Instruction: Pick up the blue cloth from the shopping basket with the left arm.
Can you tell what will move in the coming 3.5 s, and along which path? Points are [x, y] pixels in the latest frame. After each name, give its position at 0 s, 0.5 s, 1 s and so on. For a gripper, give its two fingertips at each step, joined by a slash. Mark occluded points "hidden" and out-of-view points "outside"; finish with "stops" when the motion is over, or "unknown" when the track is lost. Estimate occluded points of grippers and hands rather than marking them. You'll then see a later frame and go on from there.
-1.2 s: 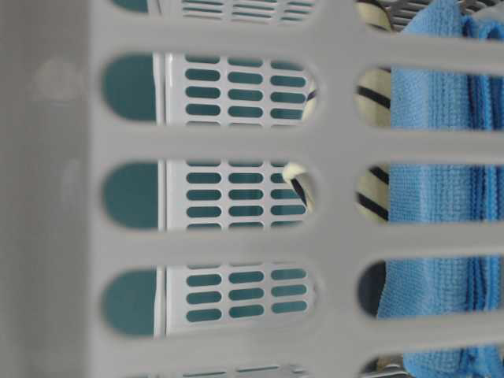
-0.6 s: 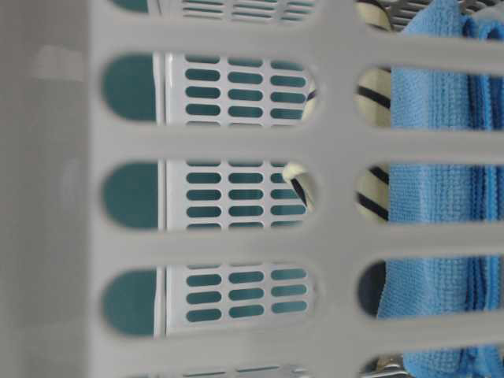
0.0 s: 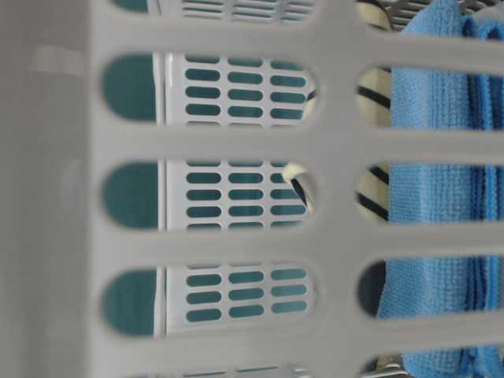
blue cloth: [446, 191] [446, 191] [450, 195] [450, 197] [174, 200] hidden hidden hidden
robot gripper: outside [280, 218]/[260, 236] [473, 197]/[443, 214] [480, 194]/[464, 202] [166, 201]/[155, 206] outside outside outside

